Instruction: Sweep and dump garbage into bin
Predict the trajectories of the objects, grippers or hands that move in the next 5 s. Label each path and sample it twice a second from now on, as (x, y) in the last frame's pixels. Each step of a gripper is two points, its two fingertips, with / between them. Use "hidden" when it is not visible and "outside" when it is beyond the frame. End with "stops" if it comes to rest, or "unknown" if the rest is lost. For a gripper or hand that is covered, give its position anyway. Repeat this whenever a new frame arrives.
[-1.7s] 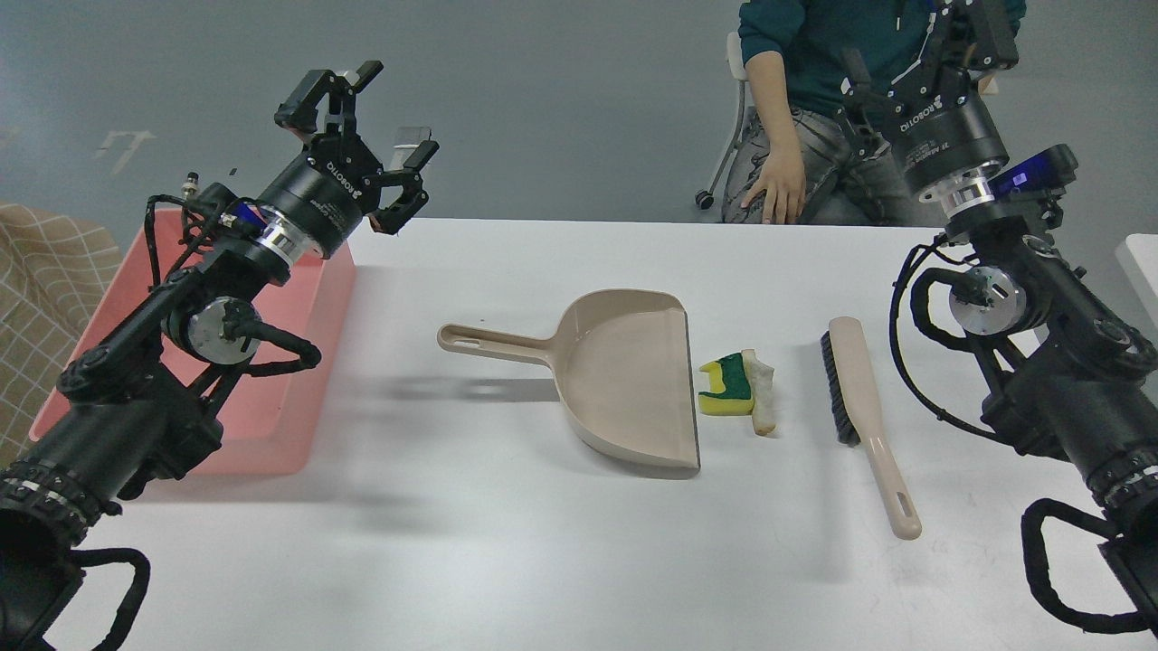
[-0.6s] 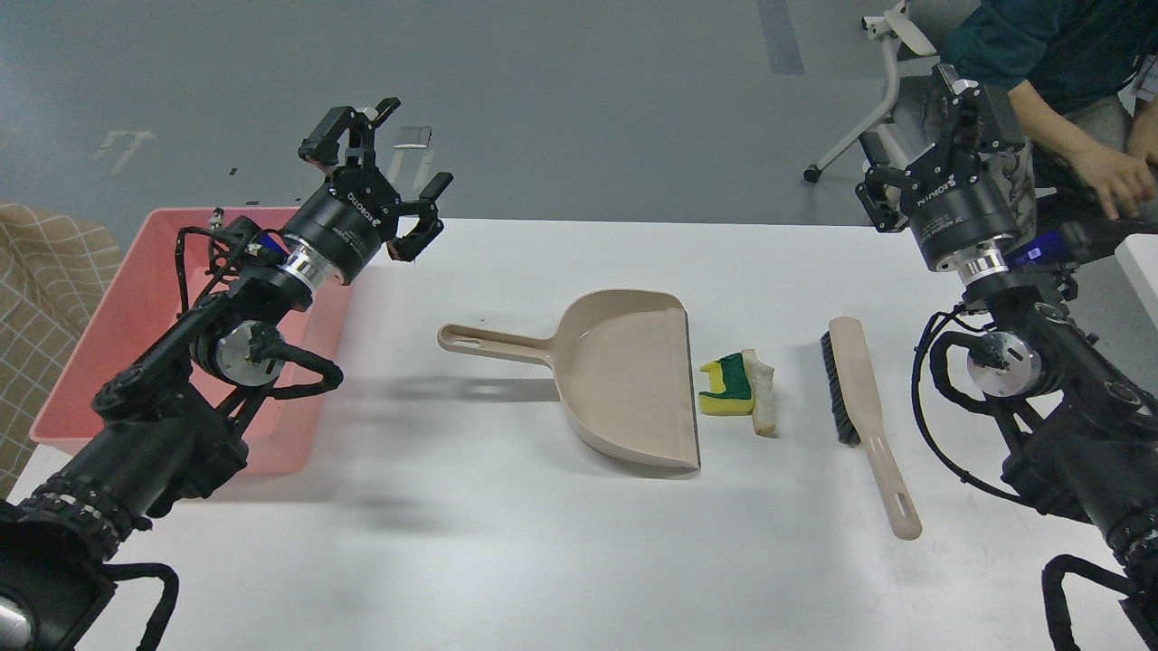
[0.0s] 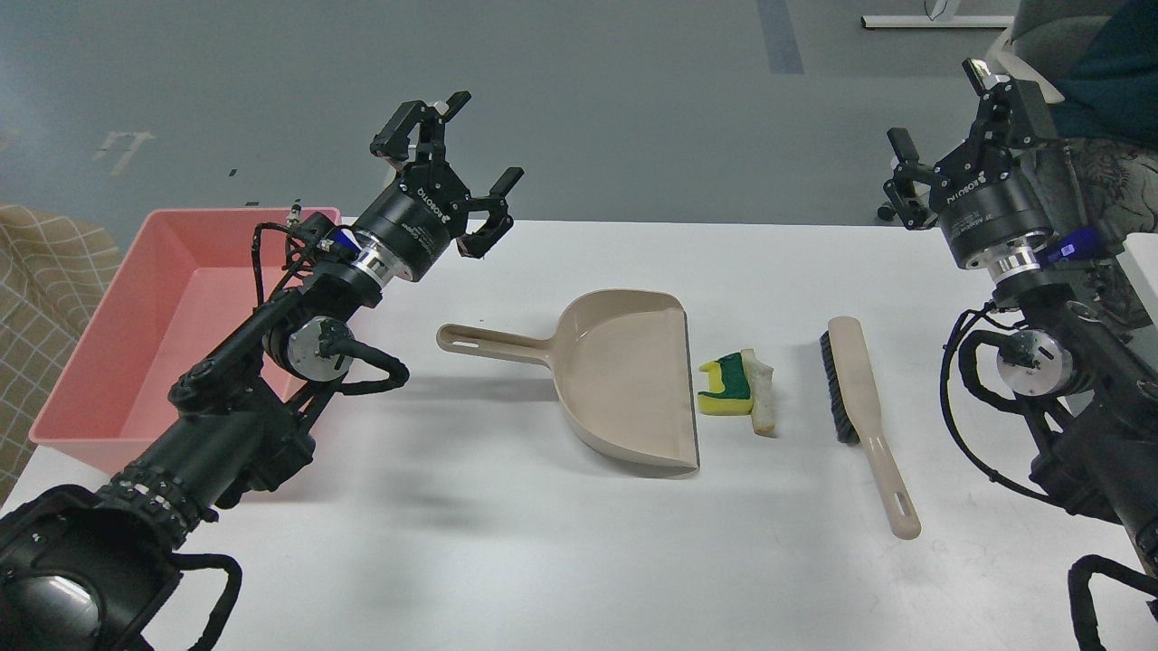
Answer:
robot's left gripper: (460, 101)/(509, 169) (470, 103)/(515, 172) (484, 128)/(505, 198) (457, 239)/(441, 275) (439, 321)/(414, 355) (449, 340)/(426, 381) (459, 322)/(438, 365) (492, 307)/(468, 348) (494, 315)/(488, 325) stops
robot's right gripper: (968, 67)/(896, 131) (970, 67)/(899, 131) (972, 66)/(900, 130) (968, 69)/(897, 132) (965, 71)/(894, 134) (969, 72)/(898, 135) (968, 75)/(898, 137) (969, 75)/(899, 138) (970, 75)/(900, 137) (971, 73)/(901, 135) (977, 93)/(940, 164)

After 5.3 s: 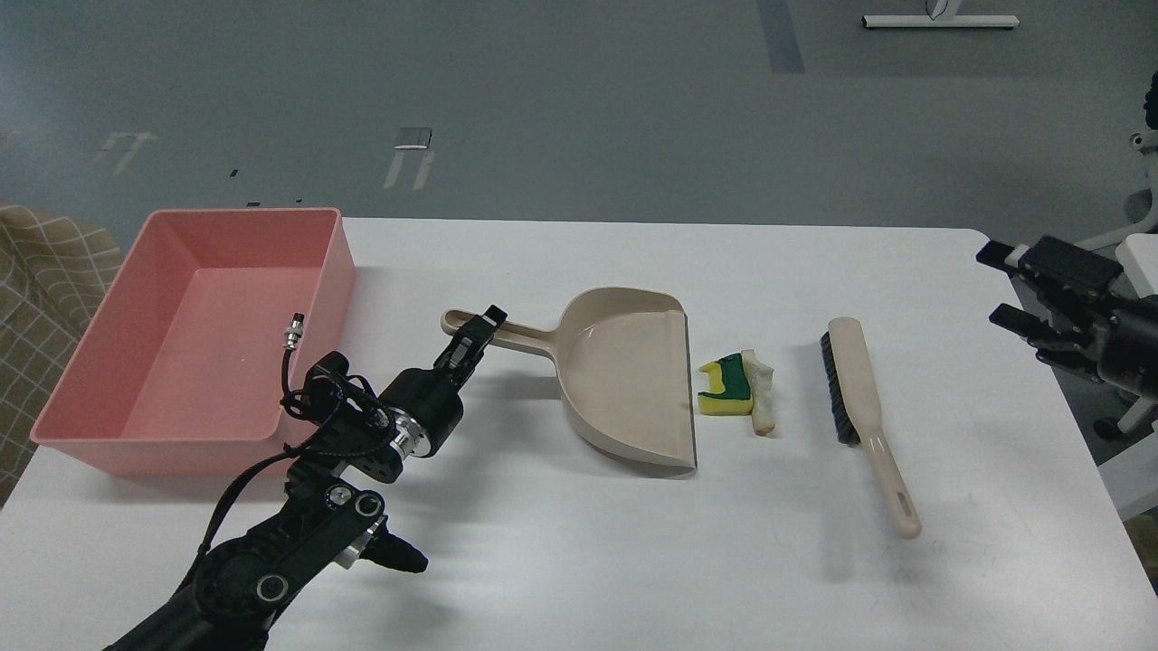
beige dustpan: (604, 369) (612, 367) (613, 367) (613, 367) (613, 367) (613, 367) (613, 367) (612, 369) (612, 369) (612, 352) (612, 322)
beige hand brush with black bristles: (863, 412) (863, 412) (863, 412) (863, 412) (863, 412) (863, 414) (845, 411) (847, 419) (754, 414) (806, 350) (910, 303)
yellow and green sponge: (726, 385) (726, 385) (726, 385) (726, 385) (726, 385) (726, 385) (726, 385) (726, 385) (696, 382) (657, 360) (628, 329)
piece of white bread: (762, 392) (762, 392) (762, 392) (762, 392) (762, 392) (762, 392) (762, 392) (762, 392) (727, 389) (691, 362) (666, 321)
robot's right gripper: (981, 241)/(987, 299) (956, 438)/(1002, 464) (902, 444)/(944, 465) (870, 457)/(906, 474) (873, 471)/(900, 484) (875, 473)/(890, 480) (870, 478)/(870, 478) (873, 484)/(873, 484) (757, 476)/(757, 476) (744, 413)/(744, 413) (942, 374)/(942, 374)

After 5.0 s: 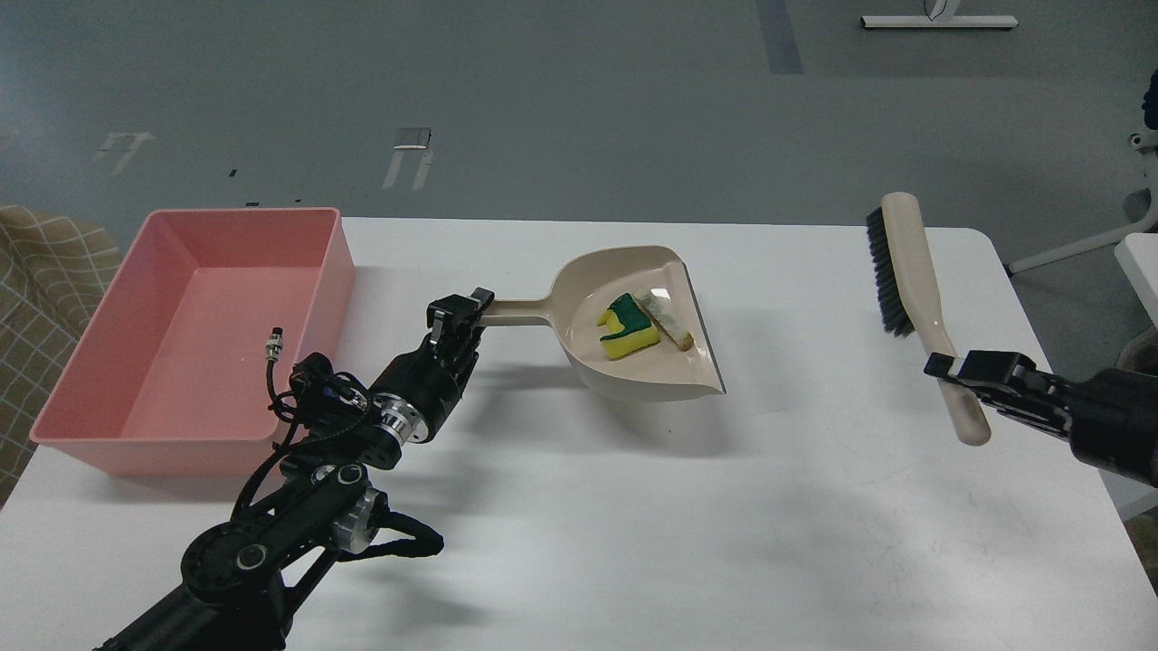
beige dustpan: (612, 320) (501, 238) (283, 152) (160, 223) (123, 252) (76, 212) (127, 75) (458, 165) (595, 286) (585, 335) (574, 347)
beige hand brush with black bristles: (919, 304) (957, 364) (940, 375) (926, 378) (918, 379) stops
yellow and green sponge: (628, 327) (505, 248) (269, 170) (141, 232) (145, 267) (262, 360) (282, 376) (282, 376) hidden (282, 376) (282, 376)
piece of white bread: (666, 318) (541, 232) (305, 148) (188, 221) (195, 258) (280, 316) (295, 325) (295, 325) hidden hidden (295, 325)
robot's left gripper: (479, 302)/(479, 302) (364, 197)/(364, 197) (92, 159)/(92, 159) outside outside outside outside (353, 82)/(353, 82) (478, 226)/(478, 226) (469, 276)/(469, 276) (461, 280)/(444, 327)
robot's right gripper: (948, 376)/(948, 376) (971, 444)/(971, 444) (952, 442)/(952, 442) (939, 442)/(939, 442) (933, 443)/(933, 443) (926, 441)/(926, 441) stops

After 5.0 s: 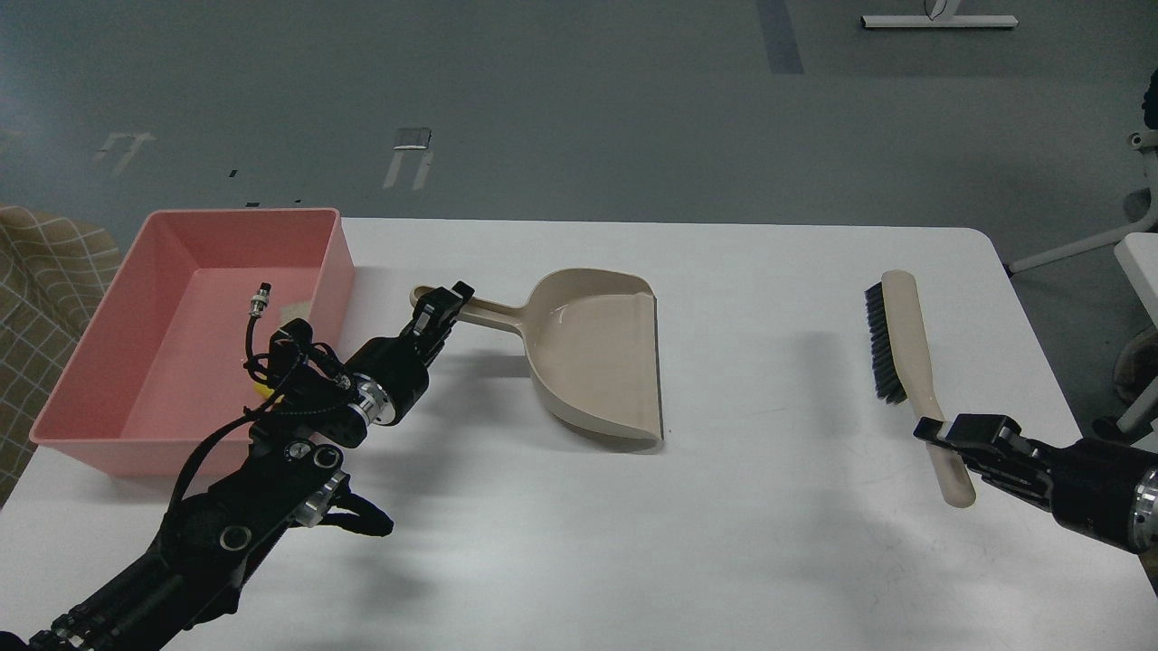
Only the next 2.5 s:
beige hand brush with black bristles: (912, 374) (901, 366) (865, 383) (860, 391) stops
robot's left gripper: (461, 281)/(444, 328) (486, 337)/(467, 383) (471, 357)/(454, 402) (458, 316)/(454, 368) (438, 265)/(442, 322) (378, 35)/(408, 115)
robot's right gripper: (925, 438)/(925, 438) (917, 429)/(917, 429) (874, 443)/(874, 443) (871, 440)/(902, 471) (900, 417)/(942, 458) (1028, 135)/(1042, 195)

